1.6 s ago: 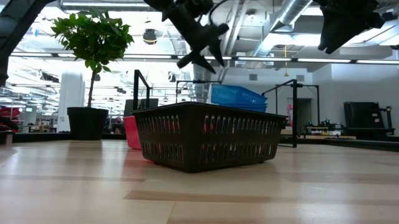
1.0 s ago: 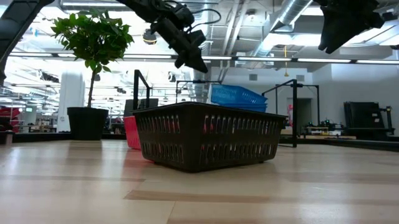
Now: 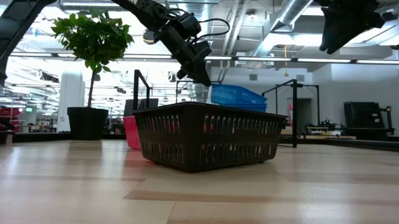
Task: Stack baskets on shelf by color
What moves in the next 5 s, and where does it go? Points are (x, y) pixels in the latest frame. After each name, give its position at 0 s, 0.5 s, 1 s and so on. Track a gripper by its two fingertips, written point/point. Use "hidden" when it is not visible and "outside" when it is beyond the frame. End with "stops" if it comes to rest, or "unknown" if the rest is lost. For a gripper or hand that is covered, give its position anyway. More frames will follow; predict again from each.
blue plastic basket: (238, 97) (241, 102) (243, 106) (246, 109) (247, 109) (256, 110) (260, 110) stops
stack of blue baskets: (246, 114) (246, 114) (246, 114) (246, 114) (247, 114) (256, 114) (260, 114) stops
robot's left gripper: (210, 86)/(210, 86) (217, 87)/(217, 87) (217, 97)/(217, 97) (208, 95)/(208, 95) (225, 111)/(225, 111) (238, 114)/(238, 114) (230, 111)/(230, 111) (232, 107)/(232, 107) (224, 74)/(224, 74) outside outside
robot's right gripper: (320, 51)/(328, 54) (313, 48)/(321, 52) (311, 49)/(319, 52) (309, 48)/(317, 52) (311, 46)/(319, 50) (309, 45)/(317, 49) (308, 43)/(316, 48) (308, 43)/(316, 48) (329, 52)/(337, 58) outside outside

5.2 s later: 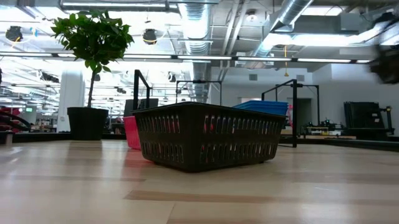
black plastic basket: (208, 136) (208, 136) (208, 136) (208, 136) (208, 136) (208, 136) (208, 136) (208, 136) (208, 136) (212, 136) (221, 136)
red plastic basket: (170, 133) (170, 133) (170, 133) (170, 133) (170, 133) (170, 133) (170, 133) (170, 133) (170, 133) (172, 132) (187, 111)
robot's left gripper: outside outside outside outside outside outside (181, 59)/(174, 57) (197, 112)/(187, 114) (194, 130)/(185, 132) (189, 127)/(189, 127) (211, 82)/(211, 82)
robot's right gripper: outside (299, 127)/(305, 129) outside outside (356, 155)/(366, 152) (271, 117)/(277, 120) (325, 62)/(330, 71) (340, 60)/(344, 68) (342, 63)/(347, 71) (345, 63)/(349, 71) (351, 61)/(354, 69)

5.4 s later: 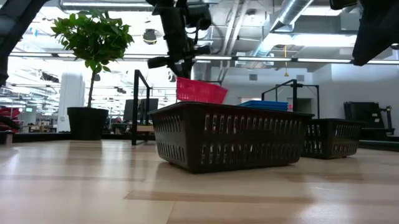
red plastic basket: (201, 91) (216, 91) (218, 105) (217, 112) (216, 114) stops
robot's left gripper: (187, 88)/(188, 88) (196, 89)/(197, 89) (197, 105)/(198, 104) (199, 110)/(200, 110) (196, 111)/(200, 110) (197, 111)/(200, 110) (200, 110)/(203, 109) (195, 111)/(202, 108) (173, 80)/(181, 76) (111, 17)/(106, 6) (31, 39)/(1, 24)
robot's right gripper: (357, 56)/(360, 65) (358, 54)/(360, 63) (358, 54)/(360, 63) (359, 55)/(362, 63) (361, 53)/(363, 62) (361, 53)/(363, 62) (358, 51)/(361, 60) (357, 48)/(359, 58) (357, 48)/(359, 58) (353, 47)/(356, 57) (353, 47)/(356, 57)

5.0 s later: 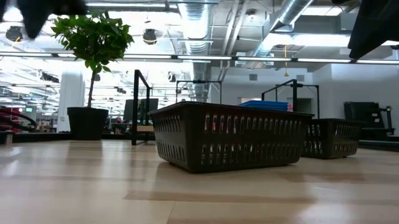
red plastic basket: hidden hidden hidden hidden hidden (0, 116) (29, 84) (76, 31) (198, 35) (206, 58) (215, 79)
robot's left gripper: (31, 39)/(1, 24) outside outside outside outside outside outside (114, 50)/(114, 50) (186, 35)/(186, 35) (196, 54)/(196, 54) (210, 77)/(210, 77)

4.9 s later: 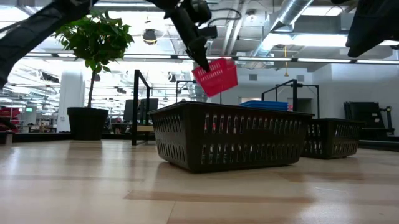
red plastic basket: (216, 77) (212, 88) (215, 102) (216, 111) stops
red plastic basket: hidden hidden hidden hidden hidden hidden hidden (396, 138) (320, 70) (263, 31) (237, 35)
robot's left gripper: (209, 72)/(209, 72) (210, 84)/(210, 84) (210, 83)/(210, 83) (214, 75)/(214, 75) (214, 32)/(211, 25) outside outside outside outside outside (185, 9)/outside
robot's right gripper: (351, 45)/(354, 56) (351, 46)/(355, 56) (351, 45)/(355, 56) (351, 45)/(355, 56) (380, 46)/(384, 58) outside outside outside (326, 32)/(327, 32) (285, 34)/(286, 35) (259, 38)/(260, 38)

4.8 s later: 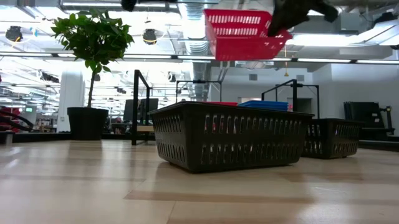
red plastic basket: (246, 35) (225, 35) (220, 30) (215, 30) (211, 27) (204, 26) (207, 44) (209, 74) (206, 84) (207, 98) (208, 101)
robot's left gripper: outside (187, 15)/(197, 2) (185, 26)/(196, 15) (184, 30)/(185, 29) (188, 23)/(188, 23) (188, 24)/(188, 24) (197, 39)/(197, 39) (206, 67)/(206, 67) (204, 76)/(204, 76) (204, 76)/(204, 76) (213, 69)/(212, 69)
robot's right gripper: (267, 36)/(269, 37) (248, 36)/(249, 36) (239, 29)/(240, 30) (237, 28)/(238, 28) (236, 26)/(244, 29) (265, 8)/(276, 16) (283, 18)/(294, 27) (289, 22)/(299, 31) (291, 24)/(301, 32) stops

